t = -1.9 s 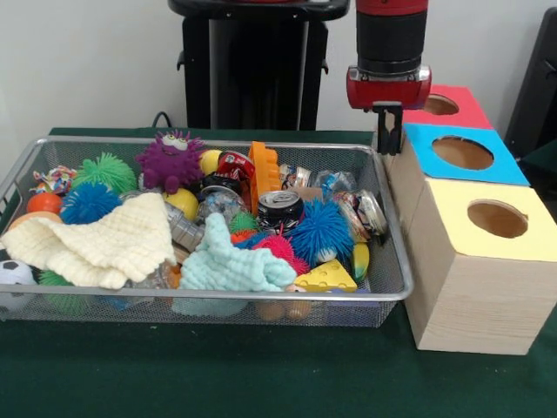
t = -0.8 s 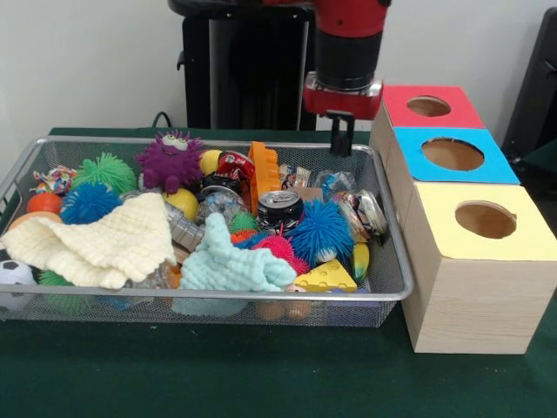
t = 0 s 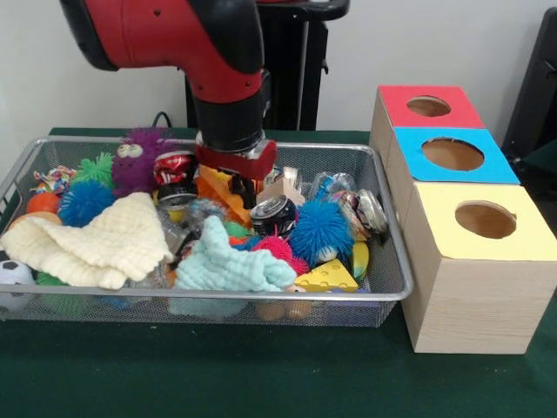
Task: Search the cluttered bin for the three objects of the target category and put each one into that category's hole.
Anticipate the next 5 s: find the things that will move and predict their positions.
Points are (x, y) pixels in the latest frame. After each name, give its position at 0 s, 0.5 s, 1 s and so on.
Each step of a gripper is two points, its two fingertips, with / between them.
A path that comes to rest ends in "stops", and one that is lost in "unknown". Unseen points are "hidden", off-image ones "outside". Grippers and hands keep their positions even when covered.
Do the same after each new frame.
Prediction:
orange toy brick: (223, 197) (218, 199) (216, 198) (205, 199) (179, 204) (153, 216) (150, 222) (151, 224) (152, 215) (163, 214) (167, 214)
purple spiky toy: (142, 162) (129, 163) (125, 162) (117, 162) (106, 162) (101, 163) (102, 165) hidden (109, 163) (116, 162) (119, 161)
cream cloth: (94, 243) (92, 243) (91, 243) (88, 243) (81, 243) (75, 244) stops
mint green cloth: (229, 266) (228, 266) (228, 266) (225, 267) (220, 269) stops
crushed red can: (175, 168) (155, 172) (149, 174) (139, 175) (119, 177) (106, 174) (103, 178) (104, 182) hidden hidden hidden
crushed black can: (178, 195) (171, 194) (170, 194) (162, 194) (149, 192) hidden hidden hidden hidden hidden hidden
black and red cola can: (274, 217) (274, 217) (275, 218) (268, 218) (251, 219) (237, 222) stops
green spiky ball: (99, 177) (95, 177) (94, 177) (91, 178) (87, 180) (85, 181) (85, 181) (85, 181) (88, 180) hidden hidden
small blue spiky ball: (86, 206) (84, 206) (84, 206) (82, 205) (80, 205) (75, 202) (75, 202) (75, 202) (77, 203) (77, 203) hidden
gripper: (241, 210)/(241, 210) (246, 223)/(246, 223) (247, 224)/(247, 224) (249, 225)/(249, 225) (214, 232)/(214, 232) (183, 249)/(183, 249) (181, 257)/(181, 257) (177, 258)/(177, 258) (159, 235)/(159, 235) (116, 239)/(116, 239) (104, 258)/(104, 258)

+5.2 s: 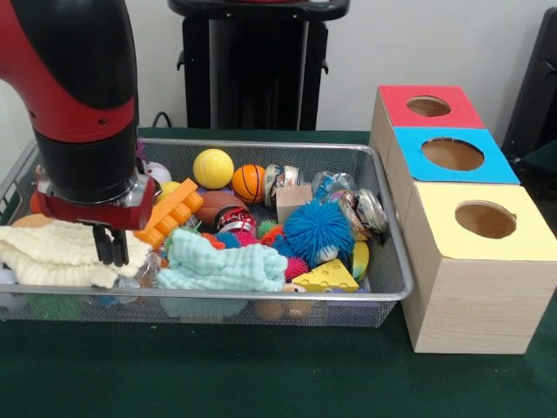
orange toy brick: (167, 214) (166, 215) (165, 217) (167, 217) (165, 219) (165, 218) (160, 213) (150, 214) (144, 216) (140, 217) (132, 218)
purple spiky toy: (119, 161) hidden (119, 159) (119, 159) (119, 159) (119, 159) (116, 158) (106, 156) (101, 155) (99, 155) (95, 156)
crushed red can: hidden hidden (124, 176) (124, 176) (124, 176) (124, 176) (121, 178) (105, 178) (98, 178) (94, 177) (86, 177)
crushed black can: hidden hidden (142, 198) (143, 197) (143, 197) (144, 197) (141, 196) (127, 194) (120, 194) (116, 194) (106, 191)
black and red cola can: (235, 223) (235, 223) (236, 225) (240, 225) (246, 225) (249, 220) (246, 218) stops
small blue spiky ball: hidden (77, 203) (77, 203) (77, 203) (77, 203) (77, 203) (76, 203) (73, 203) (70, 203) (68, 203) (64, 203)
gripper: (113, 266)/(113, 266) (169, 236)/(169, 236) (217, 220)/(217, 220) (227, 242)/(227, 242) (226, 259)/(226, 259) (212, 226)/(212, 226) (188, 214)/(188, 214) (175, 225)/(175, 225) (170, 228)/(170, 228) (167, 226)/(167, 226) (147, 229)/(147, 229)

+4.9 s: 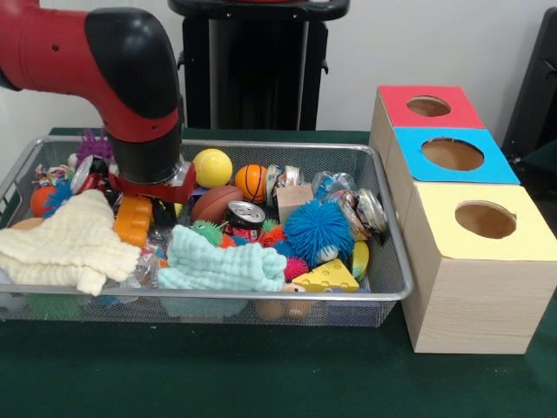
orange toy brick: (134, 218) (122, 218) (119, 221) (118, 223) (118, 223) (123, 216) (129, 216) stops
purple spiky toy: (96, 156) (91, 157) hidden hidden hidden (100, 158) (107, 157) stops
crushed red can: (89, 177) (73, 176) (66, 175) (64, 176) (63, 176) (61, 172) (69, 170) stops
crushed black can: (109, 192) (95, 186) hidden hidden hidden (88, 181) (97, 179) stops
gripper: (158, 229)/(158, 229) (142, 223)/(142, 223) (137, 222)/(137, 222) (138, 226)/(138, 226) (138, 226)/(138, 226) (139, 205)/(139, 205) (152, 176)/(152, 176) (174, 182)/(174, 182) (183, 190)/(183, 190) (181, 198)/(181, 198) (172, 195)/(172, 195)

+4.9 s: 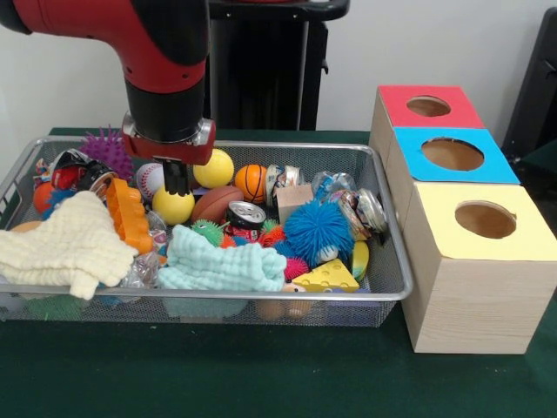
orange toy brick: (129, 216) (129, 216) (129, 216) (133, 217) (133, 217) (133, 217) (133, 217) (136, 217) (144, 219) stops
crushed red can: (69, 170) (69, 170) (70, 170) (80, 170) (81, 170) (82, 170) (82, 170) (89, 172) (106, 181) stops
crushed black can: (97, 179) (97, 179) (98, 180) (106, 182) (108, 183) (108, 183) (108, 183) (114, 186) (128, 195) stops
yellow tennis ball: (214, 168) (214, 168) (214, 169) (215, 168) (215, 168) (215, 168) (216, 168) (220, 170) (228, 176) stops
gripper: (172, 195)/(172, 195) (176, 192)/(176, 192) (183, 197)/(183, 197) (177, 186)/(177, 186) (158, 172)/(158, 172) (160, 172)/(160, 172) (174, 170)/(174, 170) (191, 182)/(191, 182) (189, 196)/(189, 196) (188, 196)/(188, 196) (179, 198)/(179, 198)

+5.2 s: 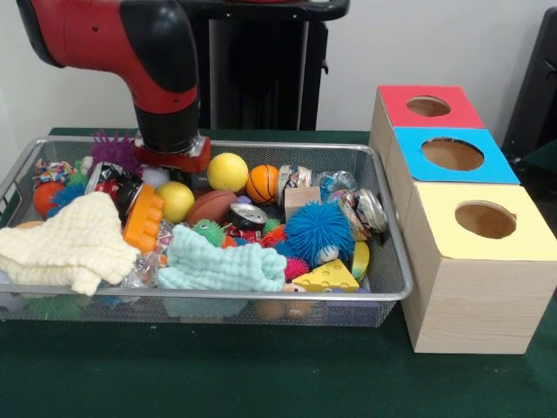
orange toy brick: (144, 219) (144, 219) (141, 219) (141, 220) (144, 222) (142, 225) (140, 227) (140, 227) (141, 226) (161, 219) (178, 213)
purple spiky toy: (114, 158) (110, 158) (96, 159) (72, 163) (47, 169) (58, 172) (77, 174) (74, 174) stops
cream cloth: (71, 246) (71, 246) (71, 246) (69, 248) (69, 257) (72, 265) (75, 271) (76, 271) (77, 272) (73, 258) (71, 250)
crushed red can: (105, 181) (104, 181) (99, 181) (84, 184) (45, 205) (25, 231) (9, 255) (10, 253) (16, 242) (28, 224) (26, 224)
crushed black can: (127, 195) (127, 195) (124, 194) (112, 193) (80, 197) (58, 215) (38, 237) (42, 234) (51, 228) (50, 204) (28, 200)
yellow smiley ball: (174, 202) (174, 202) (171, 205) (167, 207) (165, 203) (169, 202) (175, 201) (175, 201) (175, 201) (186, 194) (195, 190)
green spiky ball: (88, 179) (88, 179) hidden hidden (109, 183) (111, 181) stops
small blue spiky ball: (71, 205) (71, 205) (69, 205) (63, 208) hidden hidden (90, 216) (91, 216) (92, 214) (76, 211) (64, 209)
gripper: (178, 198)/(178, 198) (178, 199)/(178, 199) (177, 200)/(177, 200) (151, 206)/(151, 206) (109, 207)/(109, 207) (82, 231)/(82, 231) (71, 252)/(71, 252) (73, 251)/(73, 251) (81, 252)/(81, 252) (120, 226)/(120, 226) (171, 206)/(171, 206)

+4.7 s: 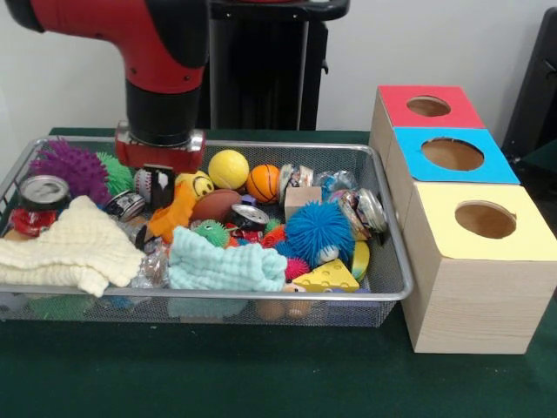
orange toy brick: (173, 213) (182, 213) (182, 215) (185, 219) (191, 222) (197, 227) (198, 228) (195, 225) (191, 221) stops
crushed red can: (33, 221) (21, 226) stops
crushed black can: (44, 193) (18, 204) (12, 206) stops
black and red cola can: (248, 223) (249, 222) (249, 222) (250, 221) (256, 217) (261, 214) (262, 214) (263, 208) (266, 201) stops
gripper: (150, 212)/(150, 212) (181, 203)/(181, 203) (172, 207)/(172, 207) (170, 215)/(170, 215) (178, 233)/(178, 233) (195, 246)/(195, 246) (196, 251)/(196, 251) (199, 241)/(199, 241) (248, 198)/(248, 198) (269, 173)/(269, 173) (270, 172)/(270, 172)

